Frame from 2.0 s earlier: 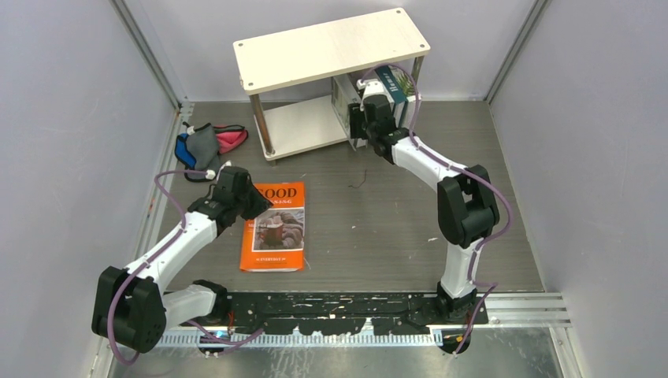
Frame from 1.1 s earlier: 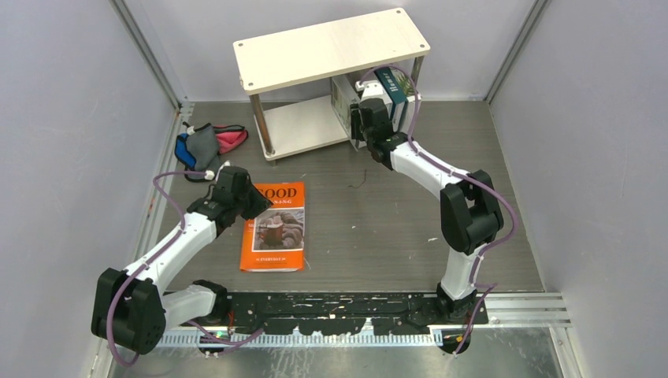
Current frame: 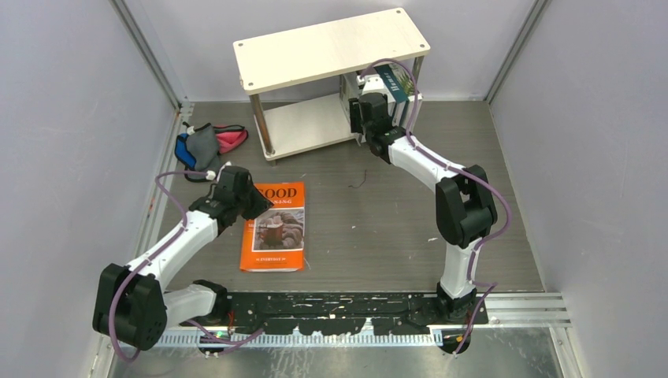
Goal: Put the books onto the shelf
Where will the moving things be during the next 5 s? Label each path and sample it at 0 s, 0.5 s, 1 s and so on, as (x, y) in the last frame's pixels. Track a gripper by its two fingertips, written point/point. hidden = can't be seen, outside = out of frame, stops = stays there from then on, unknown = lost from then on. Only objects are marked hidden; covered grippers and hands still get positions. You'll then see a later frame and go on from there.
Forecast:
robot's left gripper: (268, 206)/(271, 203) (268, 205)/(271, 202) (266, 203)/(269, 200) (256, 216)/(261, 210) (244, 230)/(251, 221) (241, 236)/(249, 228) (241, 237)/(249, 229) (241, 238)/(248, 230) stops
robot's right gripper: (358, 118)/(376, 116) (358, 118)/(377, 115) (364, 119)/(383, 117) (367, 126)/(388, 124) (346, 161)/(367, 155) (327, 197)/(346, 192) (306, 217)/(323, 215) (297, 225)/(311, 225) (294, 228)/(307, 229) (295, 235)/(304, 235) (296, 234)/(297, 234)

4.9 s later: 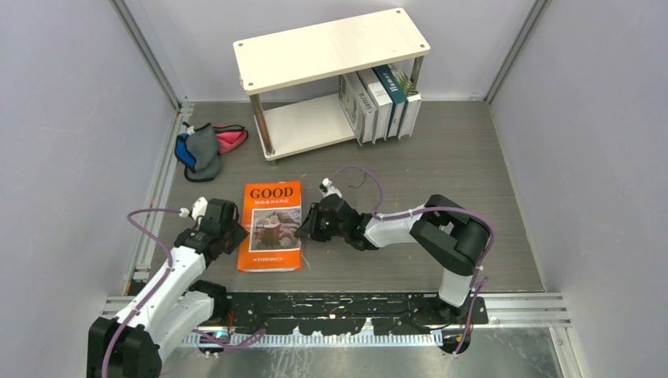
orange Good Morning book: (270, 226) (283, 218) (294, 212) (299, 209) (298, 206) (296, 203) (295, 203) (294, 205) (290, 204) stops
robot's left gripper: (238, 240)/(245, 233) (236, 240)/(245, 230) (242, 243)/(253, 229) (253, 236)/(259, 221) (252, 235)/(254, 218) (255, 238)/(257, 221) (248, 237)/(250, 220) (249, 233)/(250, 216) (255, 231)/(255, 214) stops
robot's right gripper: (296, 235)/(298, 235) (301, 232)/(301, 232) (320, 219)/(320, 220) (325, 214)/(325, 214) (325, 212)/(325, 212) (323, 209)/(323, 210) (322, 210)/(322, 210) (321, 212)/(321, 212) (316, 210)/(316, 210) stops

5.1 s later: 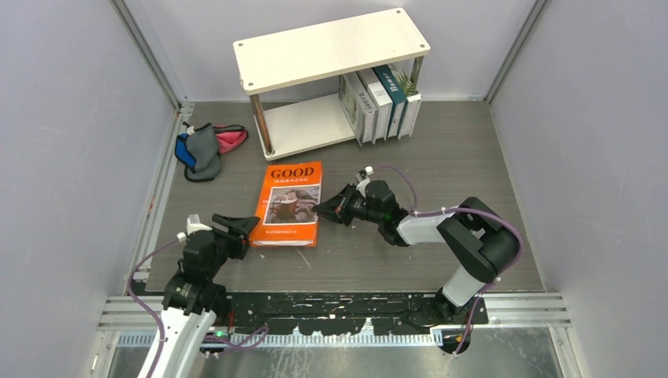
orange Good Morning book: (288, 205) (284, 205) (284, 202) (283, 201) (285, 201) (292, 200) (298, 200) (305, 193) (312, 182) (317, 178) (317, 176)
robot's left gripper: (254, 235)/(258, 218) (253, 234)/(257, 218) (263, 224)/(265, 210) (264, 219)/(265, 212) (261, 219)/(263, 213) (257, 211)/(259, 206) (274, 209)/(279, 205) (285, 203)/(291, 199) (295, 188)/(304, 184) (302, 179)/(311, 175) (297, 185)/(306, 180)
robot's right gripper: (313, 210)/(313, 210) (311, 211)/(311, 211) (309, 212)/(309, 212) (309, 209)/(309, 209) (308, 205)/(314, 212) (324, 205)/(335, 207) (333, 212)/(348, 205) (355, 209)/(372, 201) (342, 225)/(361, 211) (327, 241)/(344, 222) (342, 224)/(365, 212)

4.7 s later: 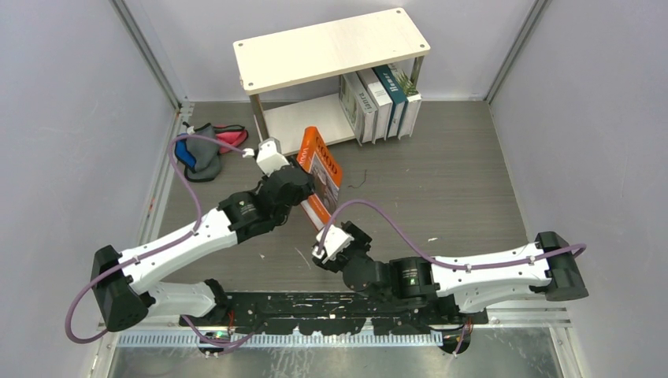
orange Good Morning book: (318, 178) (316, 175) (313, 173) (310, 167) (307, 154) (308, 139) (307, 130) (305, 128) (304, 130) stops
robot's left gripper: (302, 180)/(312, 176) (293, 191)/(300, 186) (288, 191)/(293, 186) (296, 185)/(299, 179) (290, 171)/(293, 165) (297, 154)/(299, 147) (292, 146)/(293, 139) (291, 144)/(291, 137) (292, 150)/(291, 135) (292, 154)/(290, 135) (290, 157)/(289, 137)
robot's right gripper: (323, 241)/(341, 222) (361, 215)/(387, 208) (376, 206)/(401, 205) (379, 207)/(403, 206) (381, 202)/(406, 203) (380, 194)/(404, 196) (378, 191)/(402, 193) (376, 191)/(399, 193) (376, 192)/(400, 193) (376, 192)/(399, 193) (371, 190)/(389, 189)

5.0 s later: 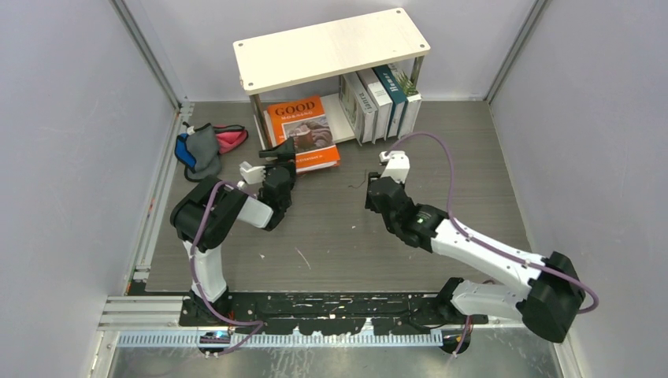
robot's left gripper: (290, 157)/(290, 138) (292, 157)/(292, 137) (292, 157)/(291, 136) (292, 153)/(291, 133) (290, 154)/(289, 133) (287, 161)/(287, 140) (284, 165)/(284, 144) (282, 167)/(282, 147) (281, 168)/(282, 148) (280, 171)/(283, 150) (256, 173)/(269, 154)
robot's right gripper: (371, 190)/(385, 190) (346, 182)/(346, 182) (332, 171)/(332, 171) (327, 171)/(327, 171) (325, 163)/(325, 163) (326, 162)/(326, 162) (325, 158)/(325, 158) (326, 158)/(326, 158) (326, 157)/(326, 157) (329, 163)/(329, 163) (340, 173)/(360, 170)

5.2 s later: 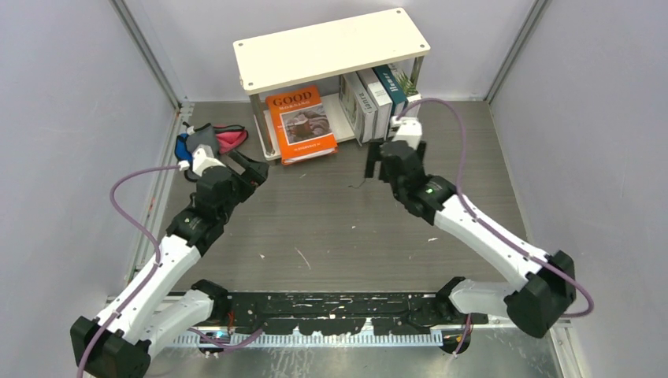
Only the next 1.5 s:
robot's left gripper: (246, 182)/(265, 164) (221, 189)/(250, 175) (206, 188)/(237, 175) (202, 187)/(232, 173)
robot's right gripper: (373, 159)/(404, 161) (464, 153)/(495, 170) (462, 157)/(490, 175) (464, 158)/(490, 178)

